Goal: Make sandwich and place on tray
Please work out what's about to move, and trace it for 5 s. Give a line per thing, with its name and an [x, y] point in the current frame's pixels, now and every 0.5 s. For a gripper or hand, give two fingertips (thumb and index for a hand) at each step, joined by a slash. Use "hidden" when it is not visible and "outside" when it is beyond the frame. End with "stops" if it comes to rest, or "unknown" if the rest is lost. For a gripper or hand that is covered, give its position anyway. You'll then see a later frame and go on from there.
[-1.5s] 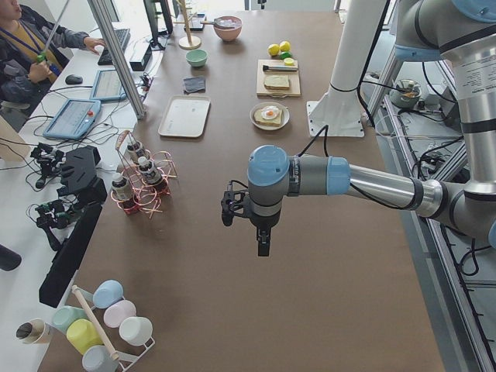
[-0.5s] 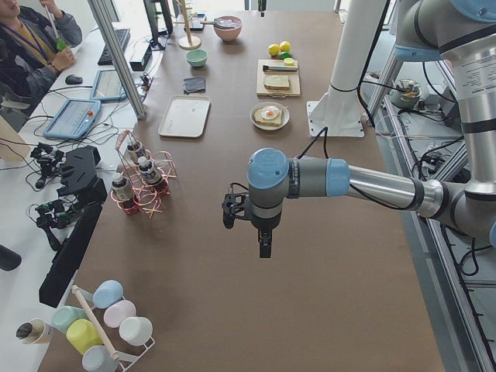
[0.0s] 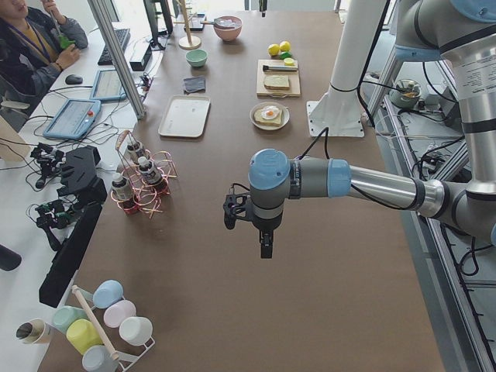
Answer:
robot's right gripper: [264, 20]/[262, 15] [265, 21]/[263, 15] [265, 20]/[263, 15] [261, 20]/[260, 15] [258, 25]/[258, 21] [258, 34]/[258, 30] [262, 44]/[263, 41] [272, 61]/[272, 57] [276, 70]/[276, 65] [278, 77]/[277, 73] [280, 80]/[279, 76]

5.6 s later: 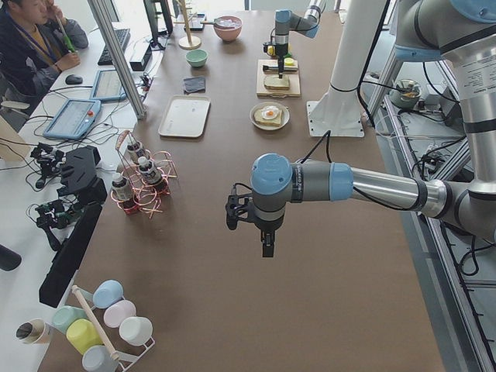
plain bread slice: [277, 81] [277, 81] [277, 81] [275, 85] [273, 90] [271, 95] [271, 102] [271, 108] [271, 109] stops
robot's right gripper: [281, 82]/[280, 78] [281, 82]/[281, 79] [281, 81]/[281, 81] [280, 78]/[280, 78] [276, 80]/[276, 80] [276, 93]/[276, 93] [278, 101]/[278, 101] [276, 106]/[276, 106] [276, 107]/[276, 107] [276, 109]/[276, 108] [273, 107]/[273, 105]

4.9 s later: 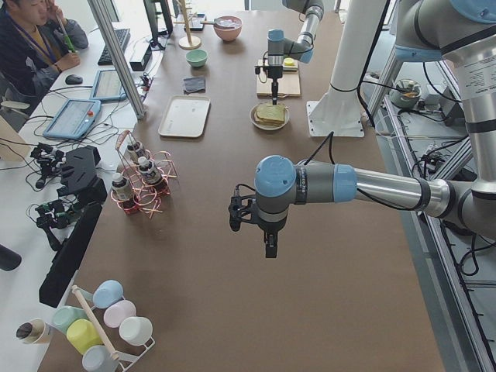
hand on the left: [72, 53]/[78, 55] [72, 53]/[78, 55] [72, 53]/[78, 55] [65, 49]/[71, 49] [51, 42]/[57, 39] [38, 34]/[44, 29] [29, 29]/[34, 22] [25, 27]/[29, 18] [23, 26]/[27, 17] [25, 28]/[30, 19] [27, 29]/[33, 21]
robot's left gripper: [269, 252]/[269, 223] [257, 214]/[257, 187] [256, 179]/[256, 156] [255, 153]/[255, 133] [261, 138]/[260, 120] [267, 132]/[266, 115] [265, 133]/[265, 117] [267, 135]/[267, 120] [267, 134]/[267, 122] [268, 134]/[268, 124] [268, 134]/[268, 127]
robot's right gripper: [274, 108]/[274, 107] [263, 96]/[264, 94] [252, 78]/[254, 77] [249, 64]/[250, 63] [248, 55]/[249, 54] [249, 50]/[250, 48] [252, 47]/[252, 45] stops

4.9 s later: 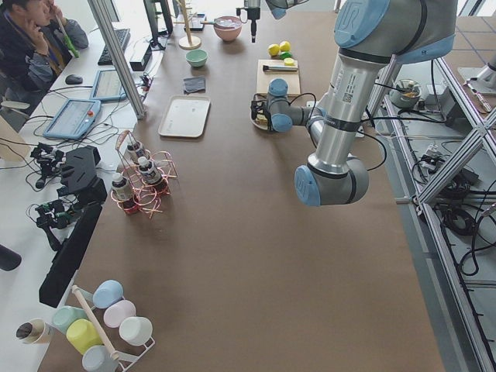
plain bread slice: [270, 112] [270, 112] [267, 111] [255, 105] [242, 99] [229, 94] [211, 99] [194, 104] [178, 109] [181, 109] [184, 109]
round white plate: [270, 116] [270, 116] [267, 115] [255, 109] [242, 103] [229, 99] [212, 104] [194, 108] [179, 112] [181, 113] [184, 113]
bread slice with fried egg: [268, 115] [268, 115] [266, 114] [254, 109] [241, 103] [228, 98] [211, 103] [193, 107] [177, 112] [180, 112] [183, 112]
hand on the left: [27, 29]/[33, 21] [27, 29]/[33, 21] [27, 30]/[33, 21] [30, 31]/[34, 23] [32, 32]/[35, 24] [33, 33]/[37, 26] stops
robot's left gripper: [268, 133]/[268, 126] [268, 134]/[268, 128] [268, 131]/[268, 131] [266, 127]/[266, 126] [255, 119]/[255, 119] [229, 114]/[229, 114] [197, 118]/[197, 117] [183, 125]/[183, 124] [181, 127]/[181, 127] [183, 125]/[183, 124] [186, 125]/[186, 124]
robot's right gripper: [254, 46]/[254, 43] [255, 46]/[255, 43] [255, 46]/[255, 43] [255, 46]/[255, 43] [257, 41]/[257, 38] [257, 35]/[258, 32] stops

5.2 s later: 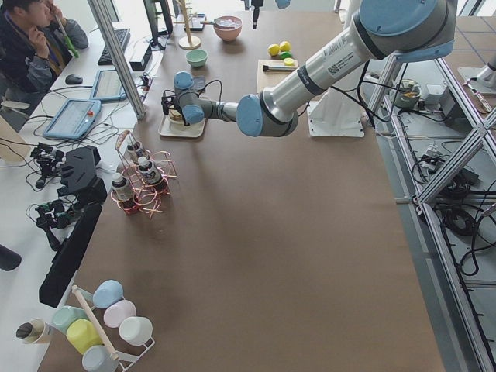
hand on the left: [32, 33]/[36, 28] [43, 42]/[49, 39] [55, 50]/[61, 49] [64, 56]/[71, 57] [64, 56]/[71, 57] [63, 56]/[70, 57] [63, 55]/[70, 56] [63, 54]/[69, 55] [49, 44]/[55, 41] [35, 34]/[42, 27] [26, 28]/[33, 19]
robot's left gripper: [186, 125]/[186, 125] [187, 129]/[186, 126] [184, 133]/[183, 125] [189, 137]/[190, 127] [196, 160]/[199, 148] [213, 220]/[221, 206] [237, 254]/[244, 236] [255, 246]/[261, 225] [257, 255]/[265, 227] [257, 262]/[264, 233] [256, 264]/[263, 235]
robot's right gripper: [255, 33]/[256, 29] [255, 33]/[256, 30] [255, 33]/[256, 30] [254, 32]/[254, 29] [254, 25]/[253, 21] [256, 17]/[254, 11] [257, 15]/[255, 8] [258, 12]/[257, 6] [258, 13]/[257, 7] [261, 13]/[260, 7] [262, 13]/[261, 8]

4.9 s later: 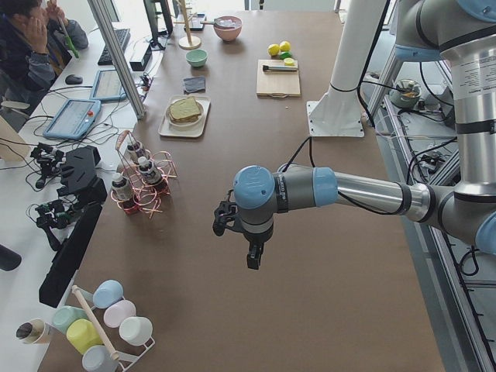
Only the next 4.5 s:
green-handled reacher stick: [65, 29] [65, 29] [65, 29] [64, 29] [58, 28] [54, 27] [51, 28] [49, 28] [51, 28] [53, 28]
hand on the left: [25, 27]/[32, 17] [31, 31]/[38, 23] [37, 34]/[44, 30] [44, 38]/[51, 36] [57, 46]/[63, 43] [63, 51]/[69, 48] [61, 53]/[66, 51] stops
hand on the right: [56, 9]/[50, 5] [56, 9]/[50, 4] [56, 9]/[50, 4] [55, 8]/[49, 4] [50, 8]/[45, 3] [57, 14]/[55, 9] [80, 29]/[83, 23] [96, 40]/[103, 34] [98, 43]/[104, 37] [99, 45]/[105, 39]
robot's left gripper: [257, 263]/[263, 235] [256, 266]/[263, 237] [257, 265]/[264, 237] [257, 264]/[263, 235] [257, 260]/[263, 231] [258, 258]/[263, 230] [258, 269]/[262, 240] [257, 281]/[262, 251] stops

